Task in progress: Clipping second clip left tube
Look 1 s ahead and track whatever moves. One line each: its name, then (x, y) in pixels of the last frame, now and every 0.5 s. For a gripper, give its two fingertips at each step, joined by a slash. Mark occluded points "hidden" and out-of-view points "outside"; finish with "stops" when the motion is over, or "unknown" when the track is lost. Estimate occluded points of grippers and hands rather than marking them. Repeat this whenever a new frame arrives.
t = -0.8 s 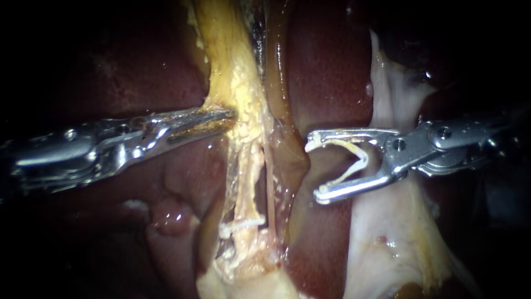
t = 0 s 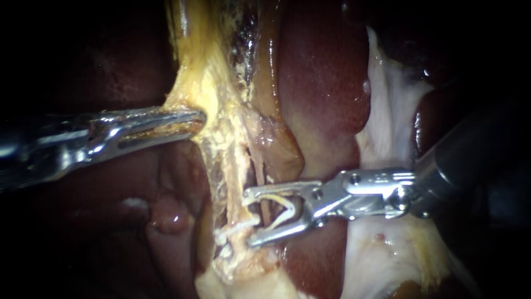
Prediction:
white surgical clip: (272, 213) (261, 214) (245, 224)
right gripper: (245, 194)/(249, 243) (243, 193)/(239, 242) (237, 202)/(220, 253)

